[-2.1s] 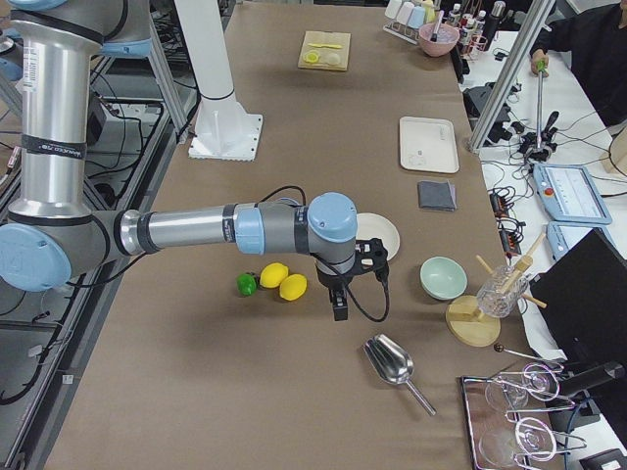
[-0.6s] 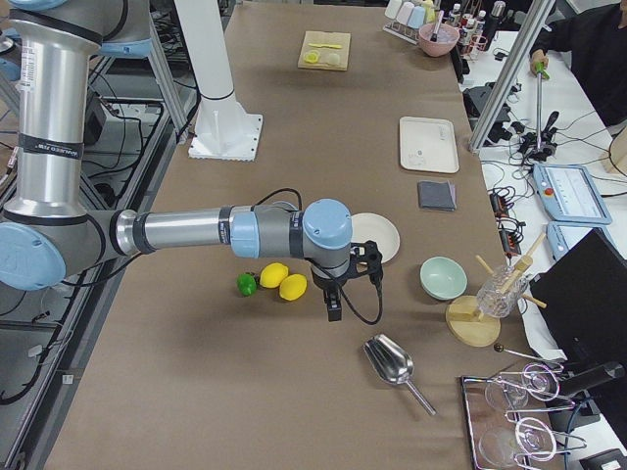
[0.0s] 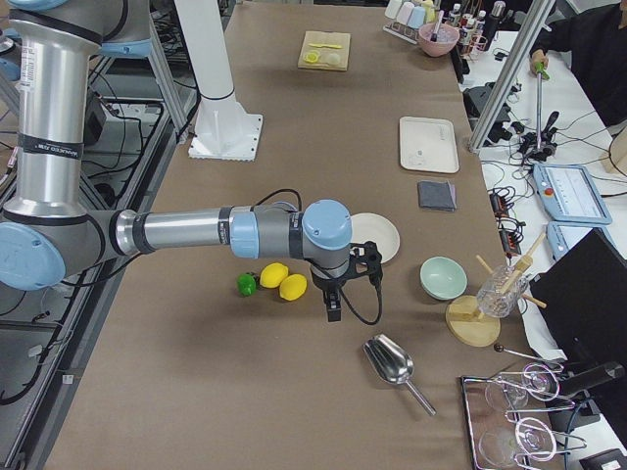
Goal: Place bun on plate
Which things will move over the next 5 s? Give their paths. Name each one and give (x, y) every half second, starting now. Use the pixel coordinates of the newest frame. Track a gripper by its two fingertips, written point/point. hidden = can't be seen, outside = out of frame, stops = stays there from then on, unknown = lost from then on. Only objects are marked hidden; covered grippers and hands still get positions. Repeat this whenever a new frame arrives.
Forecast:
round cream plate: (372, 239) (372, 239) (372, 239) (372, 239) (372, 239) (372, 239) (372, 239) (372, 239) (372, 239) (372, 235) (370, 222)
robot's left gripper: outside outside (350, 4)/(348, 12) (346, 32)/(344, 41) (340, 44)/(338, 52) stops
robot's right gripper: (329, 278)/(333, 313) (330, 277)/(335, 312) (330, 274)/(335, 309) (330, 270)/(335, 304) (329, 269)/(334, 303) (328, 262)/(332, 295) (349, 257)/(354, 285) (362, 255)/(365, 279) (369, 253)/(372, 273) (370, 255)/(371, 269) (369, 258)/(369, 259)

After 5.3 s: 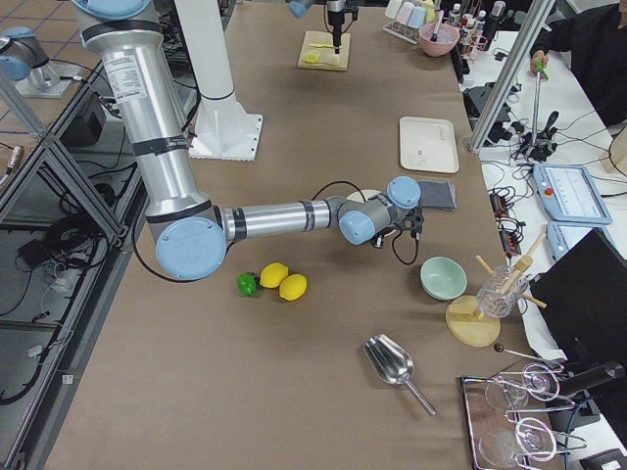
round cream plate: (369, 213) (357, 183) (344, 152) (332, 135) (328, 134) (326, 135) stops
pale round bun: (332, 59) (332, 59) (332, 59) (332, 59) (332, 59) (332, 59) (333, 59) (335, 60) (342, 65) (340, 84) (330, 112)
robot's left gripper: (338, 45)/(336, 53) (334, 49)/(332, 57) (332, 50)/(330, 59) (331, 51)/(329, 60) (332, 54)/(330, 61) (332, 56)/(331, 62) (332, 57)/(331, 61) (334, 58)/(333, 61) (343, 61)/(343, 65) (338, 80)/(339, 84) (328, 109)/(328, 114)
robot's right gripper: (371, 235)/(371, 236) (356, 182)/(356, 183) (339, 158)/(339, 158) (330, 151)/(330, 152) (326, 149)/(326, 150) (324, 149)/(324, 149) (325, 145)/(323, 151) (331, 133)/(326, 153) (342, 147)/(338, 169) (347, 171)/(345, 194) (351, 185)/(349, 208)

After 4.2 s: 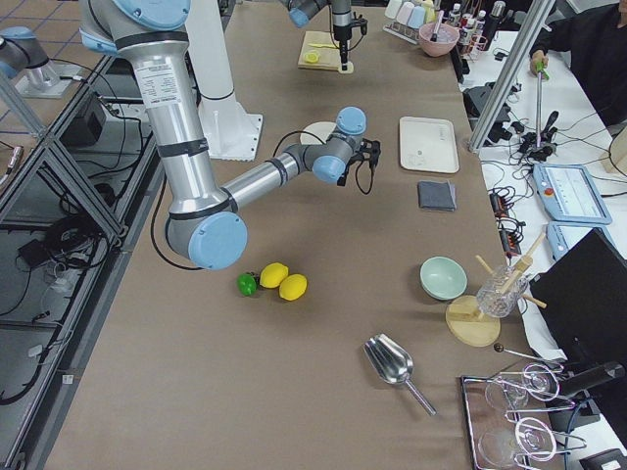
pale round bun: (346, 68) (336, 95) (329, 117) (326, 126) (324, 136) stops
robot's left gripper: (343, 66)/(344, 69) (333, 93)/(333, 97) (326, 121)/(327, 126) (320, 135)/(321, 140) (321, 135)/(322, 143) (332, 105)/(331, 117) (352, 57)/(348, 68) (356, 14)/(351, 23) (350, 3)/(346, 11) stops
robot's right gripper: (345, 159)/(341, 181) (349, 178)/(347, 201) (351, 190)/(350, 214) (352, 195)/(351, 219) (352, 195)/(351, 219) (360, 200)/(359, 224) (367, 226)/(370, 253) (366, 248)/(372, 276) (363, 254)/(369, 283) stops

